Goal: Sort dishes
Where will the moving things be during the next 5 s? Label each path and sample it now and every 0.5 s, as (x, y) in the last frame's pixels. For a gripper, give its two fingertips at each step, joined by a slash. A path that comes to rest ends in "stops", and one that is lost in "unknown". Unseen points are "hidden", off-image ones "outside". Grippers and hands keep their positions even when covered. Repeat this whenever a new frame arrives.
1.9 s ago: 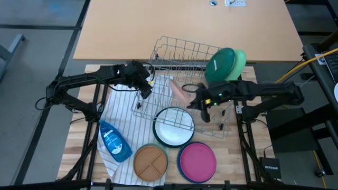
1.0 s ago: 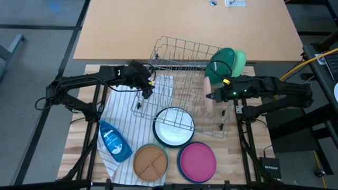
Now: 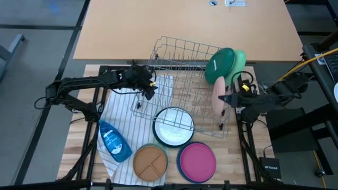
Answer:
light pink plate: (219, 96) (217, 98) (215, 100) (213, 102) (212, 106) (211, 109) (214, 107) stops
robot's right gripper: (218, 98)/(218, 98) (213, 105)/(213, 105) (213, 106)/(213, 106) (211, 109)/(212, 109) (209, 117)/(209, 116) (209, 117)/(210, 116) (210, 115)/(214, 114) (212, 117)/(215, 116) (213, 116)/(216, 115) (216, 119)/(220, 118) (221, 122)/(224, 122)

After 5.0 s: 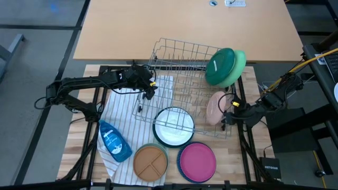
robot's left gripper: (155, 84)/(158, 87) (157, 87)/(158, 91) (163, 99)/(163, 104) (160, 123)/(159, 129) (148, 158)/(146, 164) (139, 171)/(136, 176) (136, 175)/(132, 179) (140, 171)/(136, 176) (140, 170)/(136, 174) (140, 170)/(137, 172) (137, 169)/(135, 171)
robot's right gripper: (221, 122)/(224, 122) (220, 125)/(220, 124) (213, 129)/(214, 126) (206, 137)/(207, 133) (196, 147)/(196, 142) (189, 154)/(190, 150) stops

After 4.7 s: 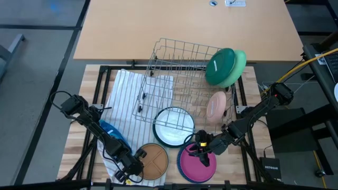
robot's left gripper: (139, 171)/(137, 173) (136, 168)/(134, 170) (137, 165)/(135, 167) (136, 162)/(134, 164) (137, 161)/(134, 162) (137, 161)/(134, 162) (137, 162)/(136, 162) (139, 166)/(139, 166) (139, 168)/(139, 168) (141, 170)/(140, 170) (142, 171)/(142, 171)
robot's right gripper: (189, 155)/(189, 150) (189, 155)/(189, 150) (189, 155)/(189, 150) (189, 155)/(189, 150) (189, 155)/(189, 150) (189, 157)/(189, 152) (189, 157)/(189, 152) (189, 157)/(189, 152) (188, 157)/(189, 152) (182, 167)/(180, 161) (176, 165)/(173, 160)

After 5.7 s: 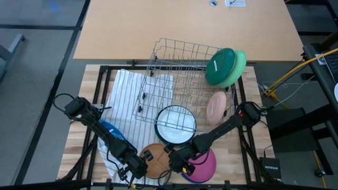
robot's left gripper: (142, 171)/(142, 171) (142, 171)/(142, 171) (142, 171)/(142, 171) (143, 170)/(142, 171) (143, 170)/(142, 170) (143, 170)/(143, 170) (145, 171)/(145, 171) (146, 170)/(145, 170) (144, 161)/(142, 165) (144, 162)/(141, 166) (140, 159)/(137, 163)

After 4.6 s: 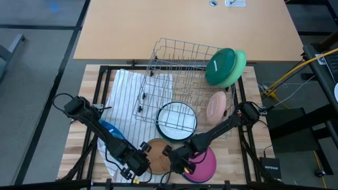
brown divided plate: (158, 156) (155, 157) (162, 157) (165, 149) (189, 115) (219, 93) (218, 97) (210, 98) (203, 99) (200, 101) (203, 103)
robot's left gripper: (144, 163)/(141, 167) (140, 159)/(137, 163) (139, 151)/(136, 156) (139, 147)/(136, 151) (139, 146)/(137, 151) (140, 146)/(137, 151) (146, 145)/(143, 150) (148, 141)/(145, 146) stops
robot's right gripper: (172, 166)/(172, 166) (168, 169)/(168, 169) (175, 172)/(174, 172) (176, 167)/(176, 166) (194, 136)/(193, 136) (214, 113)/(214, 113) (213, 112)/(213, 112) (198, 114)/(198, 114) (200, 108)/(200, 108) (199, 108)/(199, 108) (205, 110)/(205, 110)

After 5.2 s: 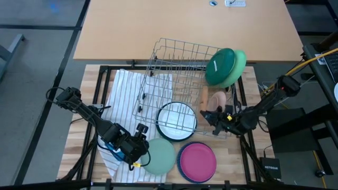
light pink plate: (216, 108) (216, 108) (218, 106) (218, 106) (221, 105) (221, 105) (222, 105) (223, 105) (224, 105) (224, 105) (222, 107)
robot's left gripper: (148, 142)/(146, 147) (148, 142)/(146, 147) (148, 142)/(146, 147) (148, 142)/(146, 147) (163, 145)/(161, 150) stops
robot's right gripper: (201, 111)/(201, 111) (199, 112)/(199, 112) (199, 111)/(200, 110) (199, 111)/(200, 109) (202, 106)/(203, 105) (202, 106)/(203, 105) (202, 106)/(203, 105) (202, 106)/(206, 103) (205, 102)/(209, 100) stops

